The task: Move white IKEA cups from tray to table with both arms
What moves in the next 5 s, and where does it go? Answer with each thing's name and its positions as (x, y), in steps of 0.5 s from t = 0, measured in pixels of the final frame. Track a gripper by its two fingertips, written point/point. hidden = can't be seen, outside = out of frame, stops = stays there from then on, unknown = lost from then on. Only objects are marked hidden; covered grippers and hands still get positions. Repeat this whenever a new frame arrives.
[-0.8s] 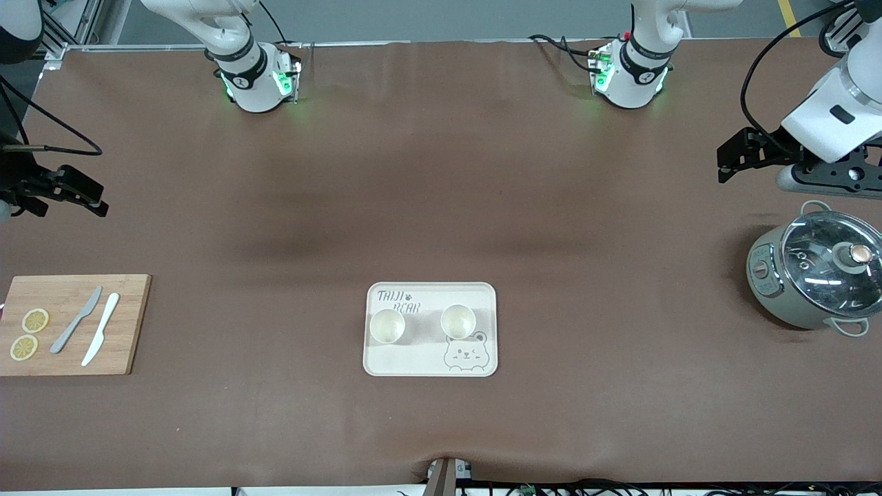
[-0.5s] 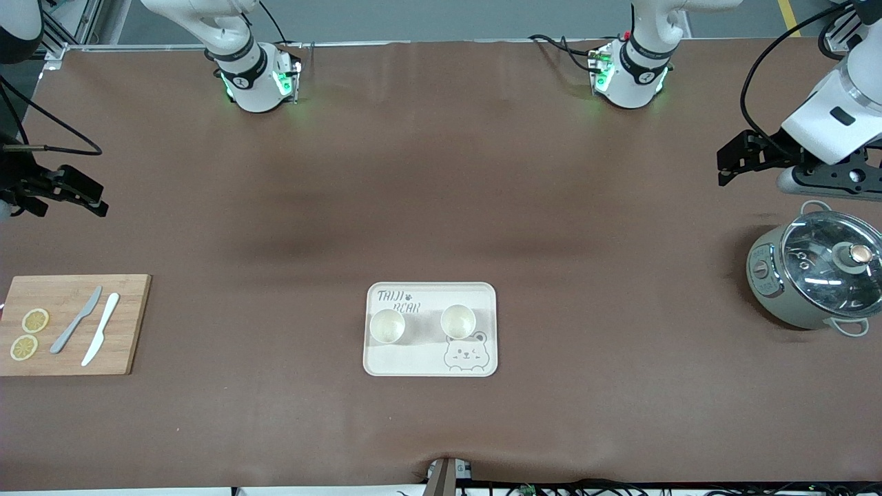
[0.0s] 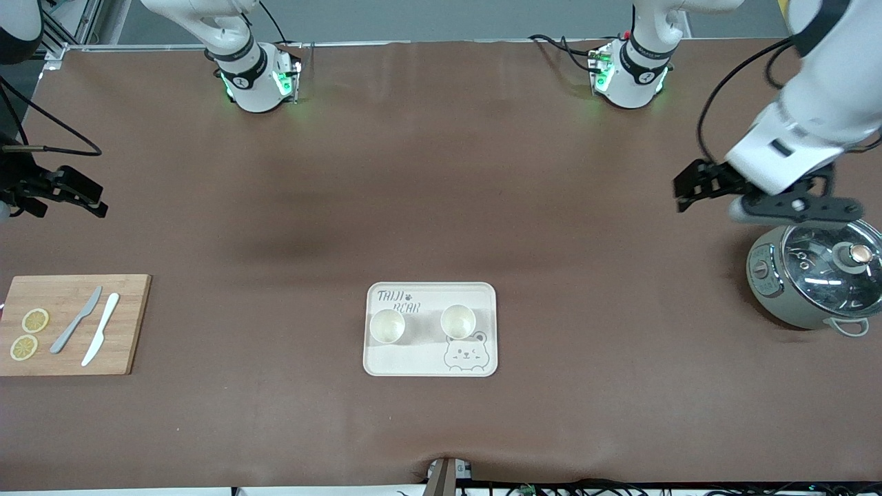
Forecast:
white cup: (387, 327) (387, 327) (387, 327) (387, 327) (387, 327) (387, 327) (387, 327) (368, 332) (315, 348) (262, 363) (217, 364)
white cup: (458, 322) (458, 322) (458, 322) (458, 322) (458, 322) (458, 322) (458, 322) (473, 314) (518, 292) (563, 269) (593, 235)
robot's left gripper: (679, 209)/(739, 213) (558, 270)/(611, 273) (496, 298)/(542, 301) (481, 315)/(522, 317) (458, 316)/(498, 318) (455, 318)/(494, 319) (463, 320)/(483, 320) (471, 322)/(473, 322) (510, 309)/(512, 309) (577, 279)/(579, 279) (615, 232)/(617, 232)
robot's right gripper: (49, 213)/(104, 213) (97, 249)/(146, 247) (187, 282)/(230, 284) (266, 317)/(305, 326) (327, 324)/(363, 334) (346, 322)/(382, 330) (360, 322)/(386, 326) (372, 329)/(373, 329) (330, 347)/(331, 348) (250, 370)/(251, 370) (189, 371)/(190, 371)

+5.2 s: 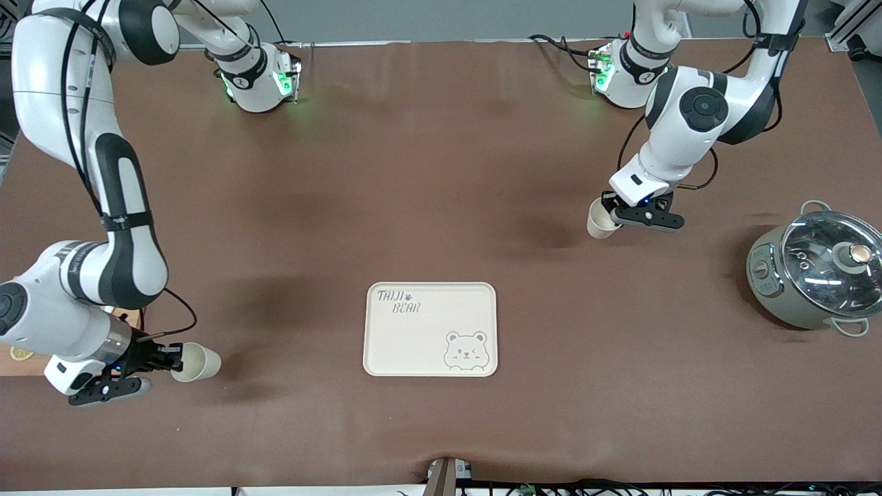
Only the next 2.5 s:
white cup: (197, 362) (210, 355) stops
white cup: (605, 218) (605, 229) (605, 237) stops
robot's left gripper: (616, 224)/(618, 224) (616, 235)/(617, 235) (614, 244)/(616, 244) (613, 245)/(637, 249) (635, 228)/(678, 235) (679, 236)/(731, 242)
robot's right gripper: (179, 368)/(180, 367) (192, 360)/(193, 360) (194, 360)/(203, 358) (171, 367)/(207, 358) (132, 359)/(174, 349) (83, 321)/(131, 314)

